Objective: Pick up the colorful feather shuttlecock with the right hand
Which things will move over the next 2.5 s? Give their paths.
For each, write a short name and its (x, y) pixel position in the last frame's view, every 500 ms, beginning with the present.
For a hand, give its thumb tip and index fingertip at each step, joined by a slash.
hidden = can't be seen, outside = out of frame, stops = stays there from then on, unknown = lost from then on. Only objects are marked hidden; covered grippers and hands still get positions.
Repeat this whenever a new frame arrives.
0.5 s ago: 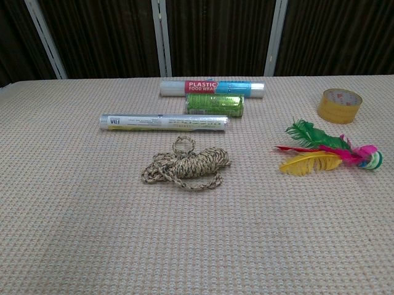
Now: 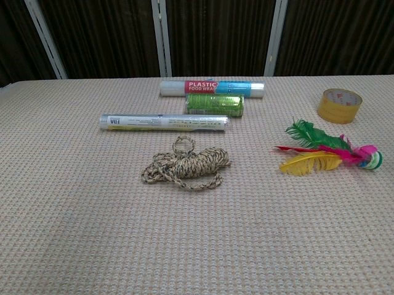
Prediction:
colorful feather shuttlecock: (329, 152) (329, 152) (331, 151) (337, 149) (372, 124) (389, 140)
right hand: outside (372, 180)/(348, 146) (339, 172)/(321, 146) (325, 161)/(323, 143) (366, 112)/(378, 100) outside

